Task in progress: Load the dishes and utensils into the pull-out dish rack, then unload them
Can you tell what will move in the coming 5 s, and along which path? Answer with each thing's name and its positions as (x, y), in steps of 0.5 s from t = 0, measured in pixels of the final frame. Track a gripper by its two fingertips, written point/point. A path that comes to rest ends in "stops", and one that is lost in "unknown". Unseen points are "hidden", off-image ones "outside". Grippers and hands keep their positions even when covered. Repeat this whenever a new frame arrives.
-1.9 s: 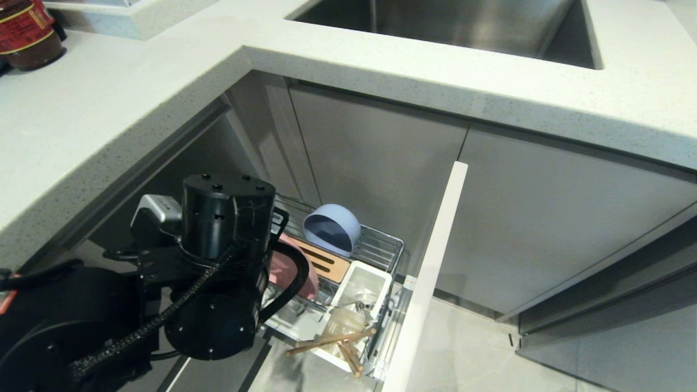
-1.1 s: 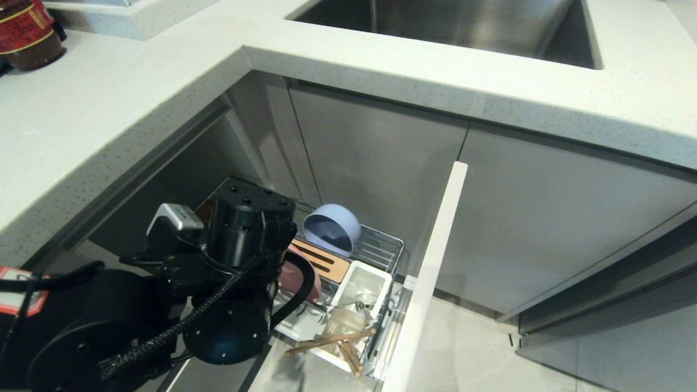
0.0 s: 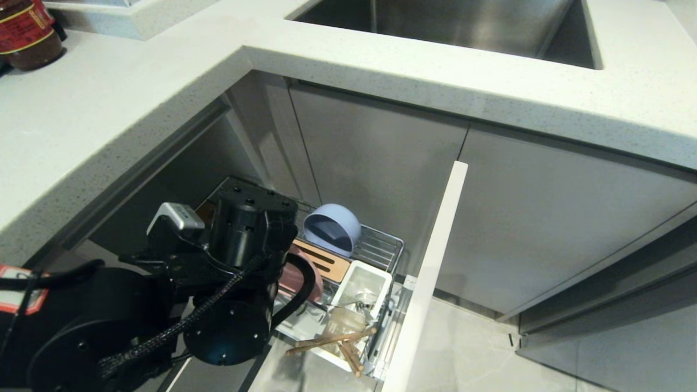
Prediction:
robot's left gripper: (252, 249)/(278, 212) (227, 254)/(268, 203) (203, 212)/(234, 177) (163, 73)/(165, 72) outside outside outside outside outside outside outside

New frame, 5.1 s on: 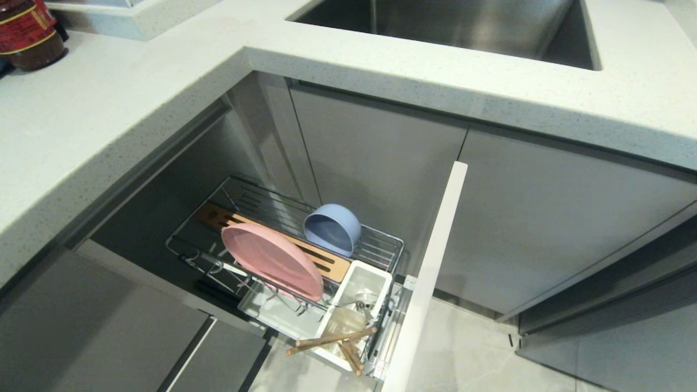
robot's left gripper: outside outside outside outside (185, 84)/(186, 83) (255, 201)/(256, 201) (238, 236)/(267, 225) (242, 259)/(300, 234) (239, 264)/(300, 235) (253, 254)/(311, 226) (261, 251)/(308, 229)

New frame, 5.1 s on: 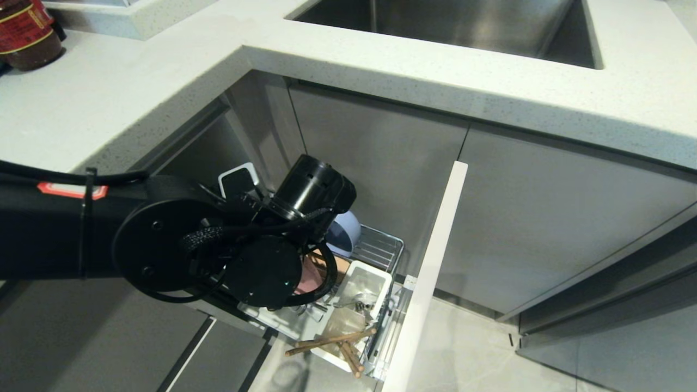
pink plate: (272, 261) (264, 254) (240, 238) (211, 189) (171, 138) (127, 88) (83, 38) hidden hidden hidden hidden
robot's left gripper: (265, 246)/(302, 229) (275, 230)/(281, 227) (272, 217)/(276, 215) (247, 175)/(251, 172) (154, 68)/(158, 63) outside outside outside outside outside outside

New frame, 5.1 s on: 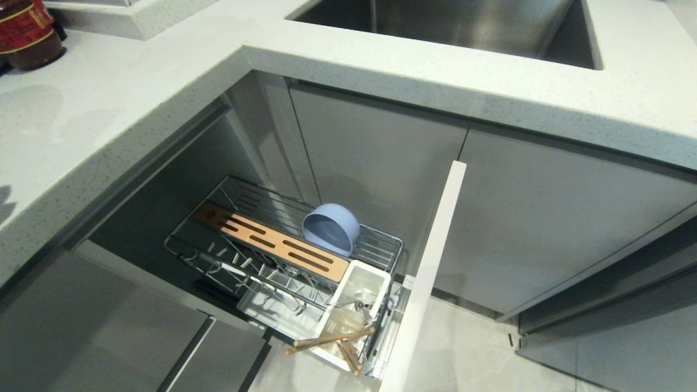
robot's left gripper: outside outside outside outside outside/(3, 166) outside/(48, 121) outside (37, 13)/(38, 12) (237, 135)/(238, 135) (305, 193)/(306, 192) (327, 215)/(328, 215)

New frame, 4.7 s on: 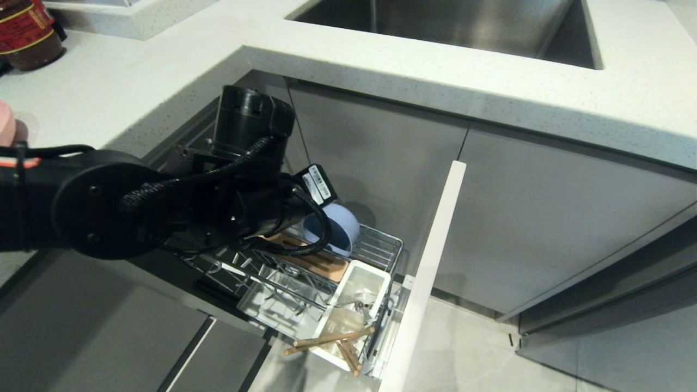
blue bowl: (331, 230) (331, 230) hidden hidden hidden hidden hidden hidden (271, 158) (162, 85) (24, 20)
robot's left gripper: (316, 198)/(317, 198) (324, 223)/(335, 218) (320, 224)/(354, 209) (326, 217)/(369, 201) (328, 221)/(373, 204) (341, 218)/(360, 211) (350, 214)/(351, 213) (343, 196)/(345, 195) (320, 153)/(321, 152) (219, 48)/(221, 46) outside

